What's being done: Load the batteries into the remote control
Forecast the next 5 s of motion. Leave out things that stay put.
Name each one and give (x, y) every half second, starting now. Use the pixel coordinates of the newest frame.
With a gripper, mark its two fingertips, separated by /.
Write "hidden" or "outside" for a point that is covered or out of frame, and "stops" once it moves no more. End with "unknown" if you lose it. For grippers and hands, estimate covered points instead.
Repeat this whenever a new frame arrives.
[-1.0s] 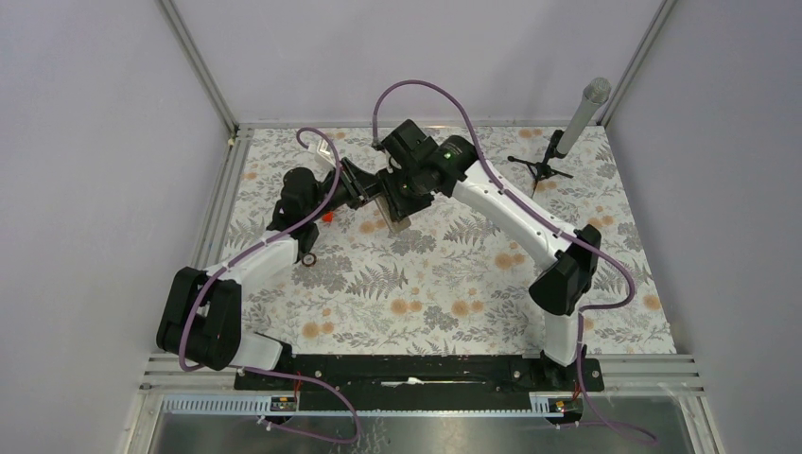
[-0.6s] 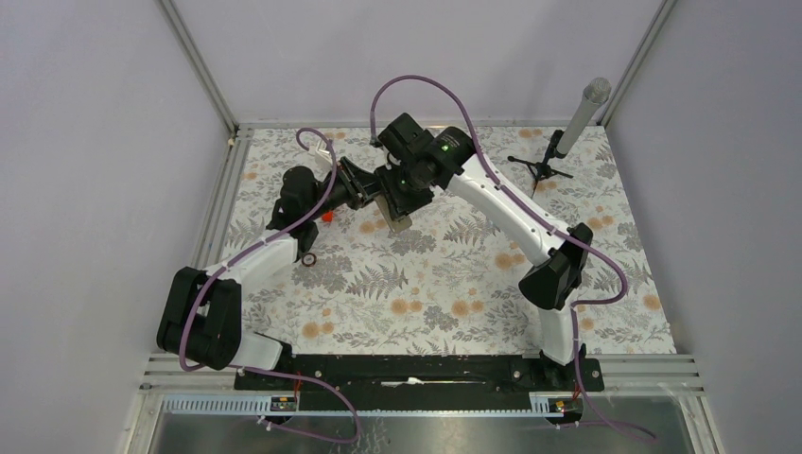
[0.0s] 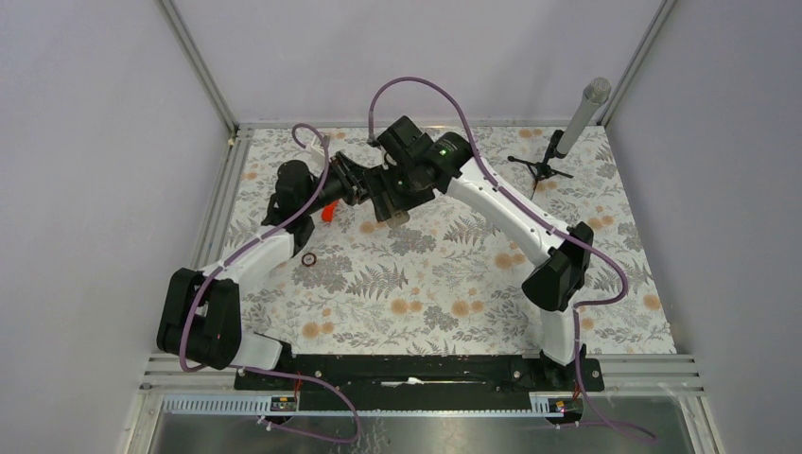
grey-beige remote control: (390, 204) (388, 201) (385, 197) (384, 193) (385, 188) (385, 187) (386, 189) (390, 195) (393, 200) (406, 221) (419, 241)
robot's left gripper: (390, 180)/(391, 176) (384, 176)/(385, 171) (383, 174)/(384, 170) (383, 170)/(384, 165) (384, 164)/(384, 159) (384, 162)/(383, 157) (383, 168)/(384, 163) (395, 174)/(396, 172) (399, 176)/(399, 171) (360, 183)/(379, 171) (341, 201)/(367, 188)
robot's right gripper: (378, 219)/(406, 207) (381, 211)/(413, 199) (404, 186)/(434, 186) (405, 179)/(432, 184) (398, 189)/(420, 194) (393, 192)/(409, 197) (390, 190)/(410, 196) (386, 195)/(398, 195) (387, 195)/(392, 196) (406, 211)/(413, 212) (416, 246)/(424, 247)

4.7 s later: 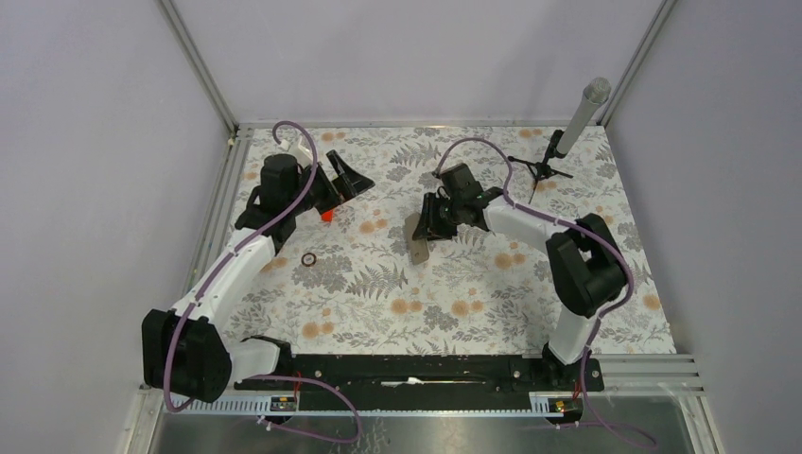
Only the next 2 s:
robot's left gripper: (349, 195)/(372, 182) (334, 193)/(363, 181) (320, 190)/(351, 178) (294, 180)/(329, 169) (276, 182)/(314, 171)
robot's right gripper: (414, 237)/(422, 238) (414, 240)/(424, 241) (423, 230)/(453, 232) (489, 190)/(527, 198) (520, 182)/(560, 193)

